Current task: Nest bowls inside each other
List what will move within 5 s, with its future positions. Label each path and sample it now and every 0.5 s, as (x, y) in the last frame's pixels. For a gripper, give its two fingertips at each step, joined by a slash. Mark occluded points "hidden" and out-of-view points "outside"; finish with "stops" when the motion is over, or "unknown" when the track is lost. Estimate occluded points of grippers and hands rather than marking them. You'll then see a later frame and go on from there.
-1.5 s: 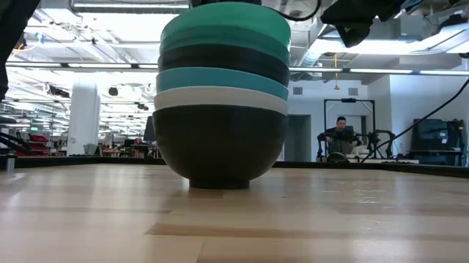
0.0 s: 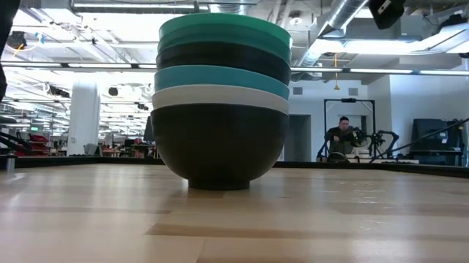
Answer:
left gripper: outside outside outside (80, 86)/(119, 71) (71, 112)/(114, 102) (64, 123)/(113, 116) stops
right gripper: (363, 0)/(381, 28) (369, 4)/(391, 35) (365, 37)/(396, 59) (361, 75)/(401, 87) (365, 109)/(419, 111) (368, 117)/(422, 116) (372, 122)/(414, 121) (373, 125)/(404, 125) (375, 131)/(389, 132) (376, 134)/(382, 135) (376, 134)/(382, 136)

